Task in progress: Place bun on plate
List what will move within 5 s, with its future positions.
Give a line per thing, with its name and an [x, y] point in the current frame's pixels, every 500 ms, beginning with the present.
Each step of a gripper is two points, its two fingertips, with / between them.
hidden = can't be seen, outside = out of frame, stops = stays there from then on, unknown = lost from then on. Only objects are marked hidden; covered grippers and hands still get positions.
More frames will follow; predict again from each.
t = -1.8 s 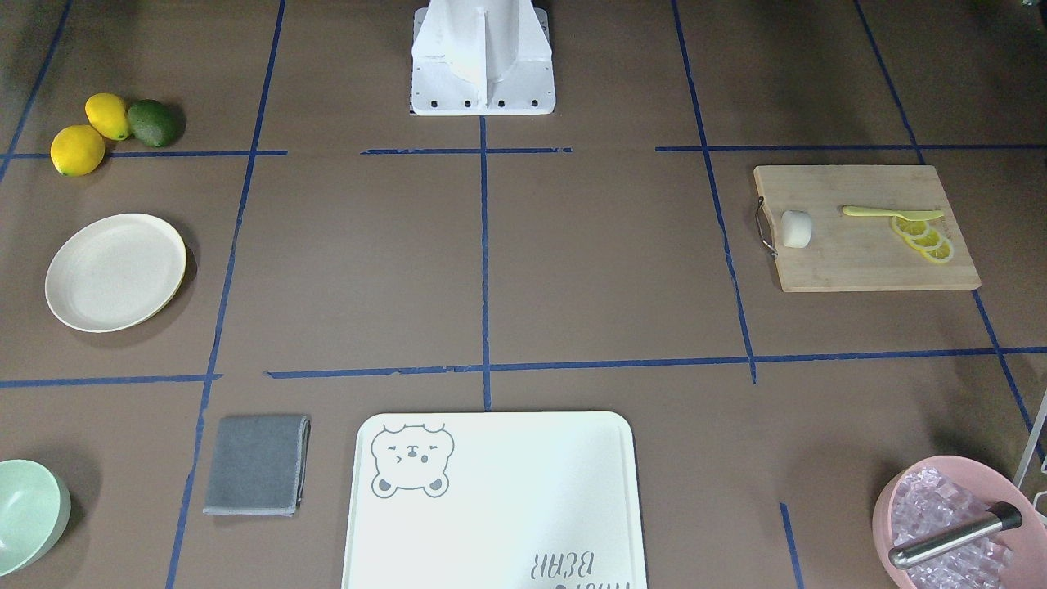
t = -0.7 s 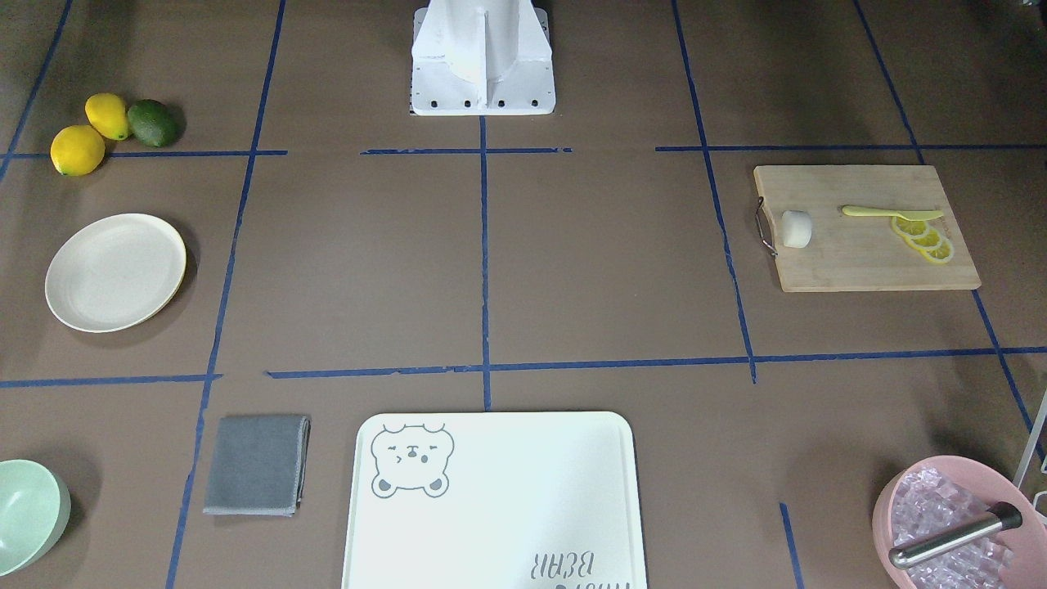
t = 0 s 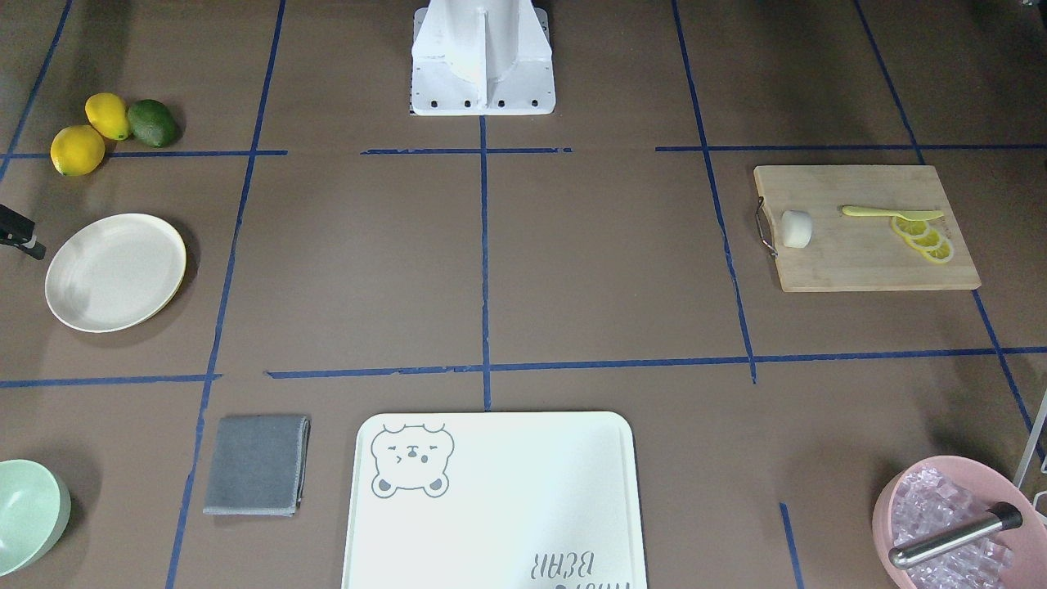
round white plate: [115, 272] [115, 272] [115, 272] [140, 273] [189, 276] [297, 268] [417, 258] [494, 252] stops
robot's right gripper: [40, 257]/outside [71, 266]/[17, 277] [78, 272]/[36, 280] [68, 280]/[65, 280] [115, 289]/[112, 290] [273, 282]/[271, 283] [415, 264]/[412, 264] [434, 259]/[432, 259] [439, 260]/[420, 264] [431, 264]/[378, 271] [313, 270]/[249, 278]

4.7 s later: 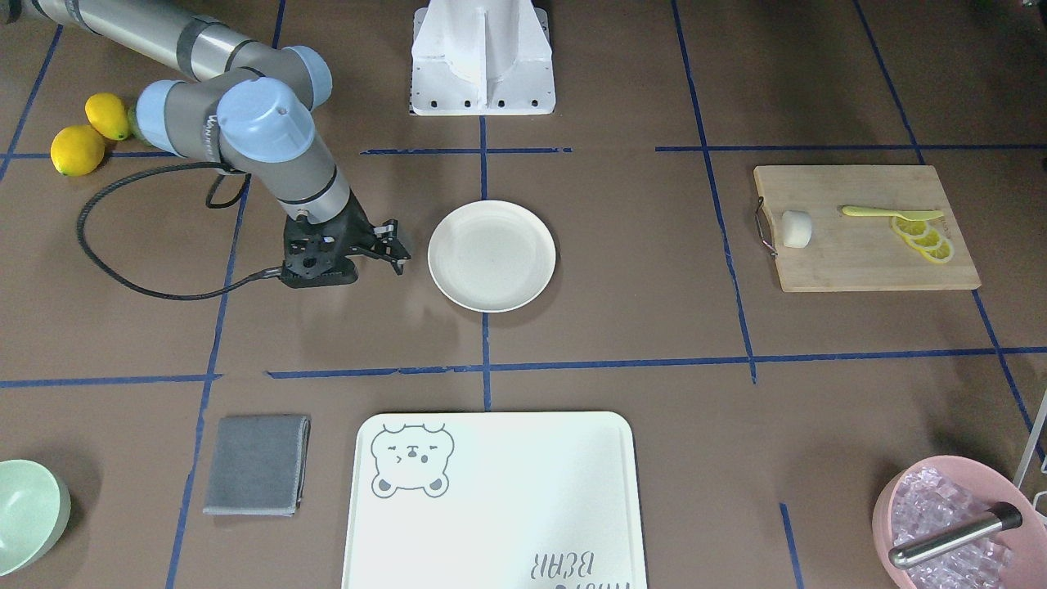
robot's left gripper: outside/[1032, 176] outside/[1032, 176] outside/[1032, 176] outside/[1032, 175] outside/[1033, 176] outside/[1039, 192] outside/[1034, 205] [990, 233]/[932, 219] [888, 228]/[832, 223] [824, 235]/[773, 227] [817, 241]/[766, 233]
robot's right gripper: [398, 270]/[341, 275] [225, 270]/[156, 283] outside outside outside stops

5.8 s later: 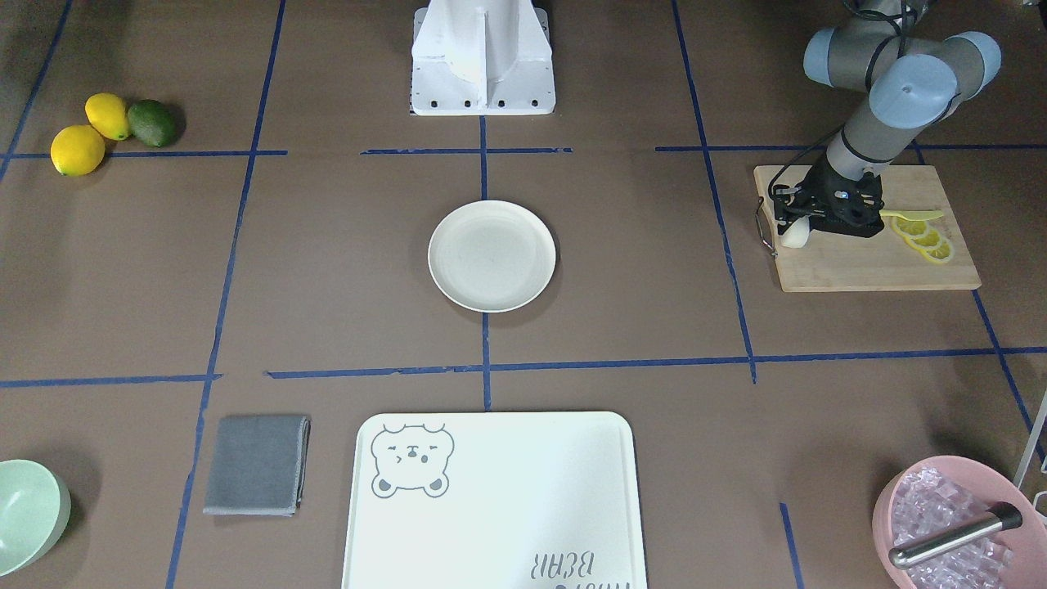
small white bun: [795, 231] [758, 228] [662, 228] [558, 229] [521, 238] [488, 246] [479, 249] stops
robot's left gripper: [790, 239]/[771, 236] [763, 235]/[743, 232] [638, 221]/[619, 222] [538, 231]/[519, 233] [498, 237]/[478, 240] [490, 251]/[465, 253] [509, 242]/[457, 247] [612, 204]/[555, 200] [811, 184]/[750, 169] [1005, 188]/[940, 170] outside/[1038, 169]

